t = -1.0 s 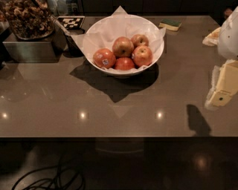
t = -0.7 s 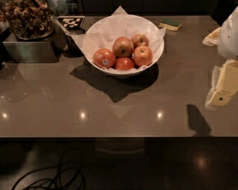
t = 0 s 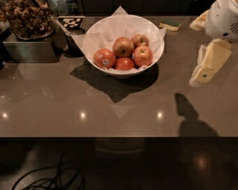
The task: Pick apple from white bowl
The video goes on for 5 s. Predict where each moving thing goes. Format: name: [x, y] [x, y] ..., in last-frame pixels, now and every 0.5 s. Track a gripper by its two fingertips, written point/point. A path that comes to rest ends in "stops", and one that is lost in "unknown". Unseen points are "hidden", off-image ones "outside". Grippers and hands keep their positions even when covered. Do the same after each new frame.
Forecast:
robot gripper with yellow fingers: [194, 84]/[192, 27] [185, 71]/[184, 15] [180, 67]/[183, 14] [162, 59]/[165, 14] [144, 53]/[146, 13] [147, 57]/[152, 18] [145, 64]/[154, 27] [142, 68]/[152, 32] [139, 66]/[148, 31] [138, 65]/[145, 35] [138, 65]/[144, 38]

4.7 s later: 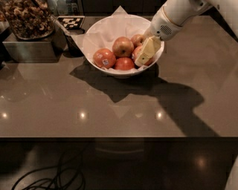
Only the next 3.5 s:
red apple with sticker: [142, 56] [142, 56] [142, 56] [142, 56] [142, 56] [145, 55] [147, 45] [147, 35]
robot gripper with yellow fingers: [138, 64]/[145, 36] [138, 66]/[144, 38] [138, 67]/[144, 41] [138, 67]/[144, 43] [138, 66]/[145, 45] [139, 66]/[147, 44] [142, 58]/[149, 33] [143, 49]/[150, 22]

